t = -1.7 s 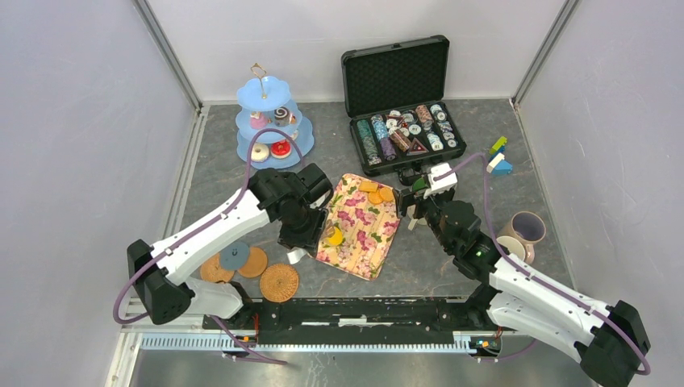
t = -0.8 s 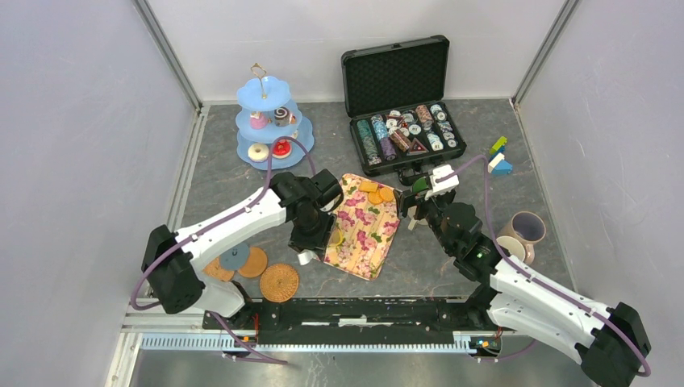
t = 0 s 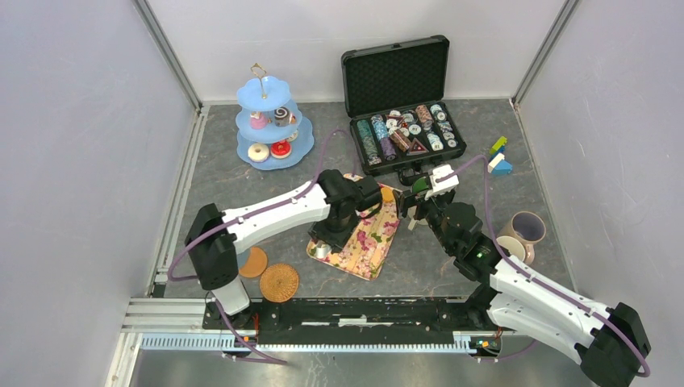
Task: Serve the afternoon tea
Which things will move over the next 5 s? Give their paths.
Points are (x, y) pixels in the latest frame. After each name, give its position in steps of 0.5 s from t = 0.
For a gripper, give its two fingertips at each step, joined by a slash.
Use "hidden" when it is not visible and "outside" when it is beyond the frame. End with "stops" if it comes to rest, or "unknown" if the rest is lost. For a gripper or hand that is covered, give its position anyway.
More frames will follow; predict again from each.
metal serving tongs: (332, 232) hidden hidden hidden hidden hidden (361, 247) (349, 246) (331, 244) (321, 241) (321, 240)
robot's left gripper: (318, 242)/(332, 251) (329, 231)/(341, 240) (328, 221)/(340, 231) (357, 242)/(369, 250) (354, 246)/(374, 258) (358, 242)/(379, 254) (355, 241)/(368, 249) (321, 230)/(336, 233) (309, 252)/(325, 253) (314, 255)/(330, 255) (316, 252)/(331, 254)

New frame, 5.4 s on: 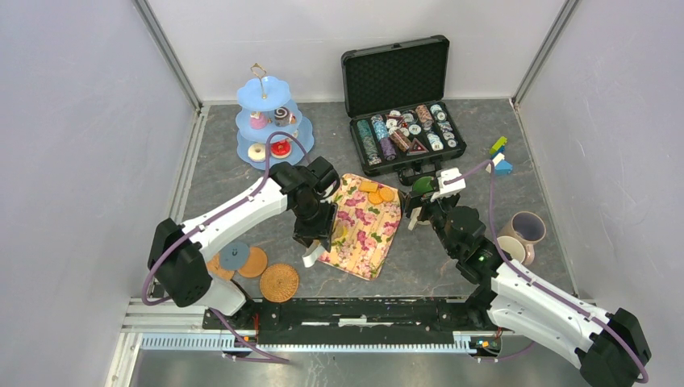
metal serving tongs: (321, 238) (316, 236) (304, 231) (299, 228) (301, 227) (304, 228) (308, 230) (312, 233) (317, 237) (321, 240) (323, 242)
robot's left gripper: (314, 249)/(329, 250) (311, 246)/(327, 248) (295, 231)/(312, 234) (288, 225)/(308, 224) (282, 222)/(309, 218) (289, 215)/(303, 212) (293, 207)/(310, 206) (307, 238)/(325, 235) (313, 246)/(331, 242) (315, 249)/(332, 246) (318, 249)/(333, 247)

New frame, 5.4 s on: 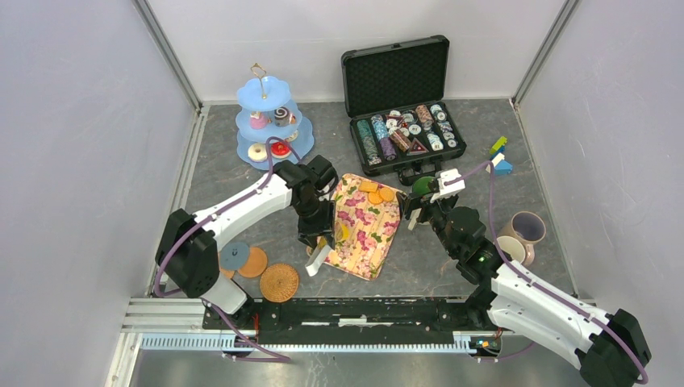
metal serving tongs: (325, 243) (324, 244) (322, 245) (324, 247) (326, 250) (326, 256) (326, 259) (326, 255) (315, 245) (291, 221) (296, 218)
robot's left gripper: (319, 249)/(334, 248) (324, 240)/(338, 243) (317, 236)/(330, 241) (316, 240)/(334, 245) (318, 245)/(337, 250) (319, 247)/(339, 252) (322, 250)/(339, 254) (320, 243)/(334, 250) (321, 237)/(333, 245) (284, 208)/(298, 209) (286, 209)/(302, 205)

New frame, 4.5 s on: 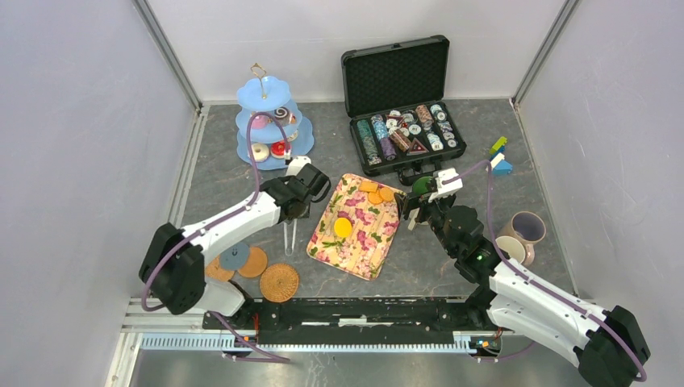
metal serving tongs: (291, 221) (296, 218) (296, 222) hidden hidden (298, 213) (300, 221) (296, 222) (293, 224) (300, 242) (294, 274)
robot's left gripper: (284, 208)/(298, 209) (285, 209)/(302, 206) (278, 215)/(304, 209) (283, 214)/(301, 208) (281, 207)/(297, 202) (290, 203)/(305, 200) (295, 220)/(310, 219) (292, 224)/(311, 221) (295, 223)/(299, 223) (297, 234)/(315, 232) (292, 243)/(315, 241)

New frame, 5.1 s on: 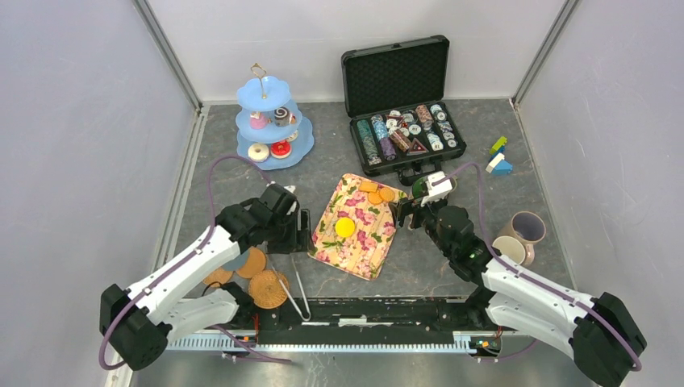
metal serving tongs: (293, 282) (293, 282) (293, 282) (293, 276) (297, 257) (314, 237) (314, 235) (313, 235) (313, 235) (313, 235) (318, 231)
large woven coaster: (268, 289) (268, 289) (268, 289) (267, 291) (265, 292) (265, 292) (265, 292) (266, 291) (271, 283) (275, 273) (275, 273)
robot's left gripper: (290, 250)/(314, 249) (288, 265)/(303, 260) (295, 262)/(302, 260) (297, 250)/(297, 250) (298, 228)/(298, 228) (320, 210)/(320, 210) (296, 215)/(322, 210) (263, 275)/(289, 258) (272, 269)/(296, 252) (278, 242)/(299, 226) (293, 232)/(302, 226)
robot's right gripper: (390, 202)/(418, 192) (388, 203)/(415, 192) (388, 203)/(415, 193) (387, 204)/(414, 193) (377, 213)/(401, 198) (373, 218)/(396, 201) stops

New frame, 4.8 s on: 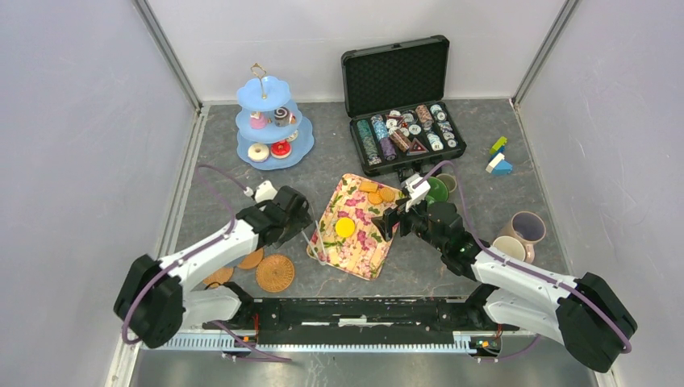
metal serving tongs: (313, 235) (322, 226) (332, 217) (342, 211) (355, 212) (360, 211) (346, 211) (348, 211) (351, 212) (368, 203) (379, 192)
robot's left gripper: (286, 235)/(307, 220) (297, 225)/(297, 224) (314, 205)/(314, 205) (330, 202)/(330, 202) (335, 200)/(335, 200) (334, 201)/(334, 201) (319, 198)/(319, 198) (332, 191)/(332, 191) (339, 192)/(339, 192) (334, 191)/(364, 192) (341, 194)/(361, 203)
robot's right gripper: (372, 218)/(395, 201) (371, 218)/(395, 202) (348, 226)/(369, 209) (344, 215)/(362, 207) (351, 209)/(355, 208) (374, 215)/(374, 215) (382, 214)/(382, 214) (361, 220)/(380, 205) (357, 203)/(367, 198) (373, 198)/(373, 198) (369, 191)/(369, 191)

